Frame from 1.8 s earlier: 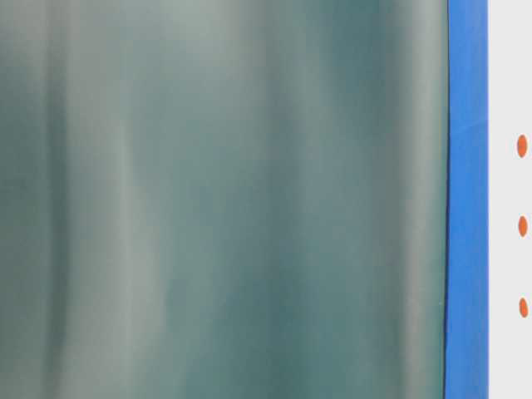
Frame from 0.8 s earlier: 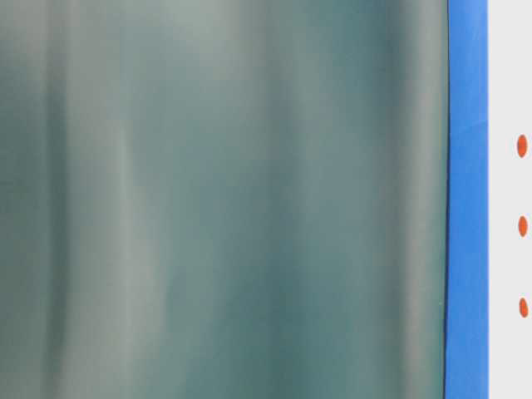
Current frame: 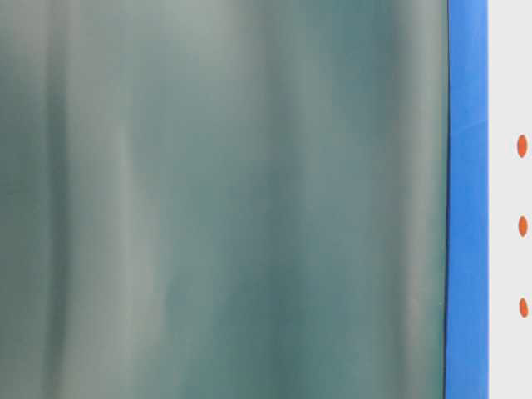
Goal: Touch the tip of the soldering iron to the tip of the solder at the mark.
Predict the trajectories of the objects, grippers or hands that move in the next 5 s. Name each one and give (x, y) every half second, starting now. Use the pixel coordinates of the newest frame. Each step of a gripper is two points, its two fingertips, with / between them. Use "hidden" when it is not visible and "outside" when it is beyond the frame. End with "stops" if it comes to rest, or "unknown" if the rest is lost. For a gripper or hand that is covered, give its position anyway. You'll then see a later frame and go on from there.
red-handled soldering iron: hidden hidden hidden hidden (455, 57) (421, 71) (387, 85) (392, 89) (403, 94) (428, 121) (460, 163)
yellow solder wire: hidden hidden hidden hidden hidden hidden (422, 367) (481, 363) (511, 363) (517, 365) (520, 366)
left gripper: outside outside outside outside outside outside outside (485, 380)/(487, 389) (493, 383)/(496, 392) (499, 386)/(502, 395) (500, 388)/(503, 397)
right gripper: outside outside outside outside outside outside (404, 60)/(396, 52) (408, 64)/(400, 56) (418, 69)/(410, 60) (443, 97)/(435, 89) (475, 139)/(468, 131)

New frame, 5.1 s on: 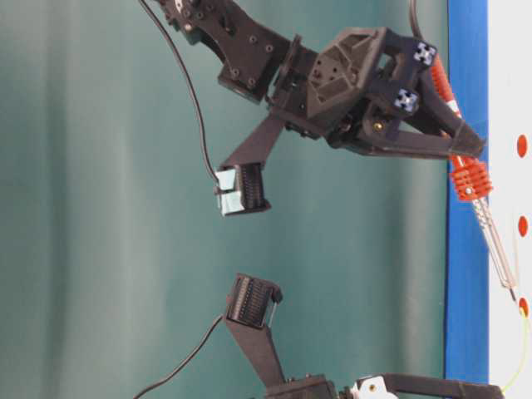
red-handled soldering iron: (467, 171) (472, 174) (473, 173) (474, 173) (477, 173) (479, 174) (480, 174) (480, 173) (480, 173) (470, 169) (421, 143)
yellow solder wire: (520, 366) (521, 368) (522, 368) (522, 368) (522, 369) (523, 369) (517, 370) (503, 371) (475, 370) (426, 385) (422, 388)
right gripper: (482, 148)/(475, 140) (487, 150)/(480, 142) (488, 150)/(481, 141) (489, 149)/(482, 141) (492, 149)/(485, 141) (495, 149)/(488, 141) (497, 149)/(490, 141) (498, 149)/(490, 141) (498, 149)/(490, 140) (487, 145)/(480, 136) (437, 119)/(430, 111)

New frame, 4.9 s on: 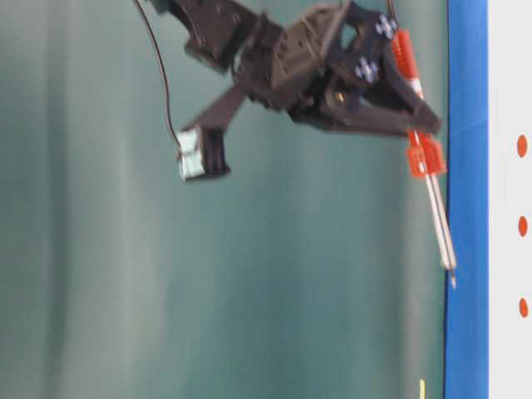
red-handled soldering iron: (423, 150) (412, 109) (416, 105) (423, 96) (428, 91) (442, 87) (475, 84) (481, 86) (485, 87) stops
yellow solder wire: (422, 390) (421, 381) (449, 327) (481, 318) stops
left gripper: outside outside (449, 327)/(452, 337) (494, 303)/(497, 313) stops
right gripper: (439, 126)/(431, 118) (430, 85)/(422, 77) (432, 80)/(425, 72) (440, 71)/(432, 62) (445, 66)/(437, 58) (458, 62)/(450, 54) (490, 59)/(483, 52) (499, 60)/(491, 52) (503, 61)/(495, 53) stops

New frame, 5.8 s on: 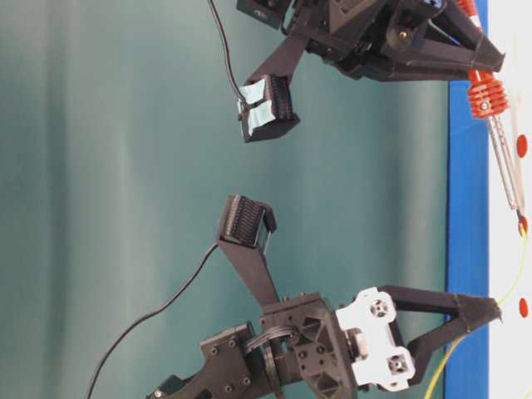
red-handled soldering iron: (485, 89) (485, 89) (479, 89) (445, 76) (410, 21) (418, 12) (428, 8) (431, 8) (440, 8) (454, 16) (475, 17)
yellow solder wire: (484, 317) (452, 341) (426, 361) (427, 365) (426, 363) (417, 323) (425, 259) (435, 261) (450, 268) stops
left gripper: (497, 302)/(500, 314) outside outside outside outside (418, 319)/(423, 331) (470, 209)/(474, 221) (488, 204)/(492, 217) (503, 214)/(507, 226) stops
right gripper: (502, 63)/(495, 56) (502, 63)/(495, 56) (496, 63)/(488, 55) (468, 62)/(460, 54) outside outside outside outside outside outside outside

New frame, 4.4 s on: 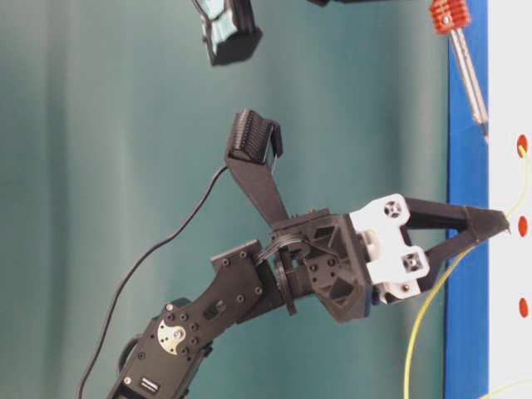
red-handled soldering iron: (450, 16) (475, 17) (478, 17) (478, 17) (478, 17) (478, 17) (478, 17) (478, 17) (477, 19) (475, 23) (445, 29)
yellow solder wire: (451, 268) (451, 269) (451, 269) (451, 270) (451, 271) (452, 271) (452, 272) (444, 273) (412, 285) (388, 325) (380, 347)
left gripper: (505, 214)/(508, 227) (505, 215)/(509, 227) (505, 216)/(509, 228) (505, 216)/(509, 228) (505, 217)/(509, 229) (506, 218)/(510, 230) (506, 219)/(510, 231) (495, 221)/(499, 233) (445, 251)/(449, 262) (383, 349)/(389, 360) outside

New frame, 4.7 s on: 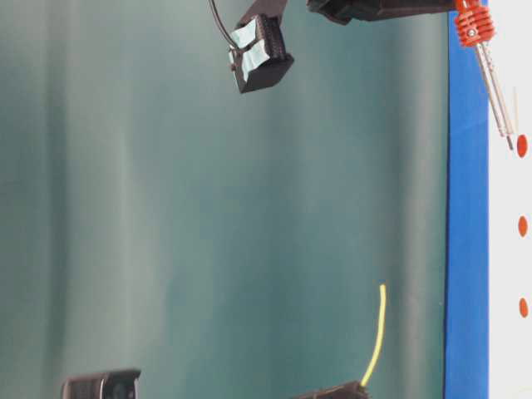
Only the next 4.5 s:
red-handled soldering iron: (474, 24) (429, 31) (384, 39) (340, 46) hidden hidden hidden hidden hidden hidden
yellow solder wire: (379, 339) (380, 352) (381, 365) (382, 378) hidden hidden hidden hidden hidden hidden

